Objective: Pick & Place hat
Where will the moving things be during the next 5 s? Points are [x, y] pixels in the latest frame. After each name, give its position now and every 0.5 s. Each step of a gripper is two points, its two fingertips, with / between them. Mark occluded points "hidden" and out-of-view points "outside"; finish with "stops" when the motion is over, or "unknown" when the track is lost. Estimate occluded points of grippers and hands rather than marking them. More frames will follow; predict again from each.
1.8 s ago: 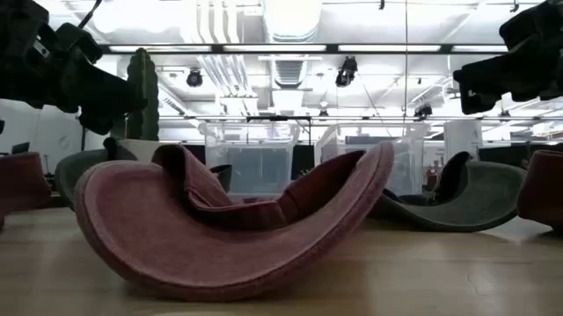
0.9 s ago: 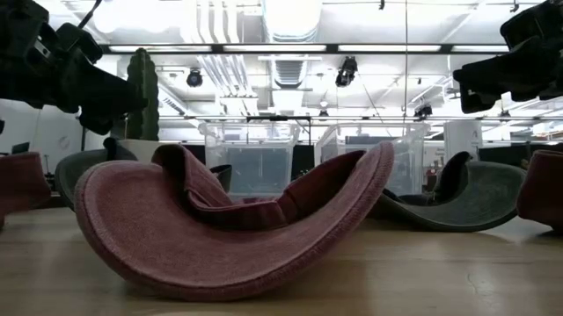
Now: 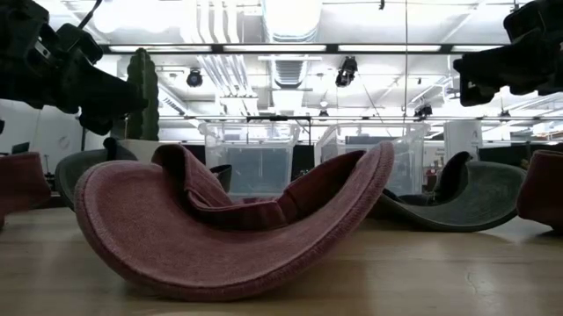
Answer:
robot's right gripper: [463, 59]/[456, 63] [468, 33]/[461, 37] [451, 29]/[445, 36] [433, 49]/[428, 56] [478, 78]/[475, 83] [483, 76]/[479, 90] [498, 113]/[497, 129] [490, 138]/[497, 153] [474, 144]/[484, 160] [462, 169]/[475, 185] [460, 197]/[475, 211]

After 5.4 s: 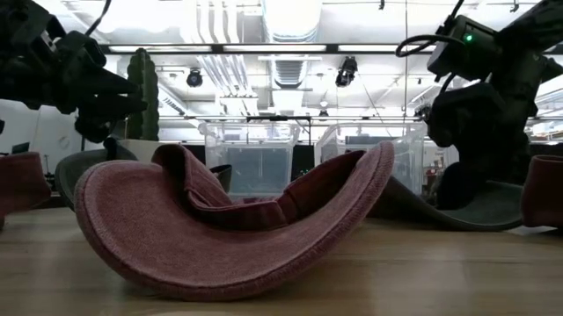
dark green visor hat: [443, 199] [428, 155] [388, 90] [331, 52] [286, 40] [264, 32] [269, 30] [270, 30] [265, 30] [259, 30] [255, 32]
robot's left gripper: [142, 115]/[136, 102] [142, 116]/[136, 102] [145, 104]/[141, 87] [149, 86]/[144, 66] [168, 39]/[162, 18] [206, 32]/[202, 14] [207, 46]/[206, 31] [208, 48]/[209, 35] [211, 41]/[212, 28] [220, 50]/[222, 38] [224, 37]/[227, 24]
robot's right gripper: [463, 200]/[467, 203] [445, 152]/[445, 153] [404, 71]/[404, 72] [356, 40]/[357, 40] [317, 25]/[318, 25] [299, 15]/[299, 16] [309, 14]/[310, 14] [308, 12]/[309, 12] [304, 16]/[304, 16] [297, 13]/[297, 13] [294, 13]/[295, 14]

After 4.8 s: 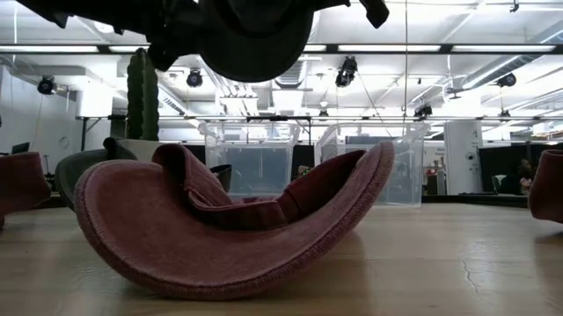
dark green visor hat: [256, 31] [253, 35] [252, 40] [252, 41] [255, 41] [263, 61] [269, 87] [262, 106] [258, 122] [257, 132] [257, 140]
robot's left gripper: [223, 41]/[226, 28] [225, 40]/[228, 30] [231, 44]/[231, 43] [230, 43]/[230, 43] [225, 38]/[225, 38] [240, 57]/[240, 57] [244, 87]/[244, 87] [236, 101]/[236, 101] [231, 105]/[231, 105] [232, 115]/[232, 115] [233, 121]/[234, 121]
robot's right gripper: [296, 13]/[296, 13] [293, 13]/[294, 14] [291, 12]/[291, 13] [300, 13]/[307, 20] [324, 8]/[333, 20] [339, 18]/[346, 27] [361, 5]/[364, 12] outside outside stops

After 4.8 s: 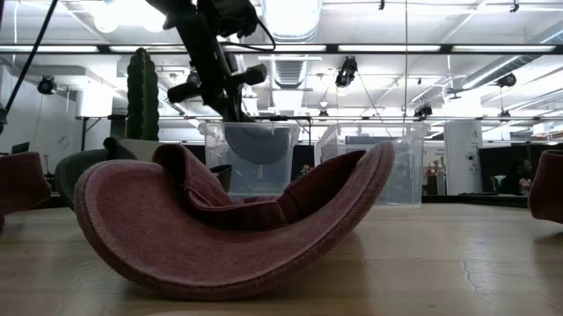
dark green visor hat: [257, 139] [258, 141] [258, 141] [258, 142] [255, 156] [252, 172] stops
robot's left gripper: [232, 119]/[233, 119] [233, 121]/[234, 120] [231, 121]/[236, 120] [229, 121]/[237, 120] [223, 123]/[231, 123] [220, 118]/[227, 119] [234, 90]/[240, 87] [183, 62]/[190, 57] [128, 91]/[138, 89] [91, 115]/[102, 116] [102, 129]/[114, 126]

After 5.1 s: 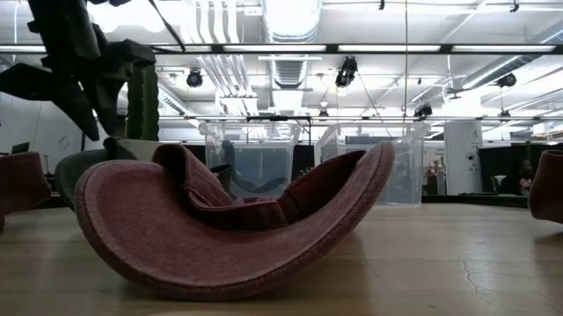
dark green visor hat: [139, 183] [139, 183] [139, 183] [140, 183] [141, 184] [136, 187] [130, 190] [131, 183] [146, 131] [162, 79] [190, 32]
robot's left gripper: [98, 133]/[111, 129] [98, 138]/[111, 134] [95, 138]/[120, 131] [106, 148]/[136, 140] [108, 173]/[139, 167] [99, 188]/[128, 183] [116, 185]/[117, 185] [123, 171]/[124, 171] [130, 142]/[131, 142] [122, 96]/[122, 96] [164, 31]/[164, 31]

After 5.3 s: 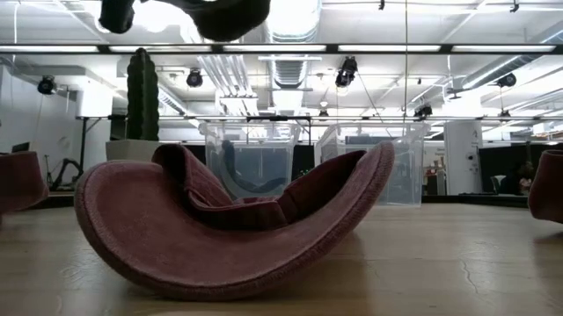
dark green visor hat: [220, 10] [247, 21] [257, 72] [261, 106] [260, 128] [259, 138] [258, 145] [258, 151] [257, 156] [256, 160] [256, 163]
robot's left gripper: [197, 5]/[197, 5] [229, 19]/[229, 19] [237, 61]/[237, 61] [242, 93]/[242, 93] [238, 111]/[238, 110] [238, 124]/[238, 123] [237, 125]/[239, 125] [238, 126]/[240, 124] [233, 127]/[244, 121] [238, 109]/[248, 104] [229, 127]/[240, 123]

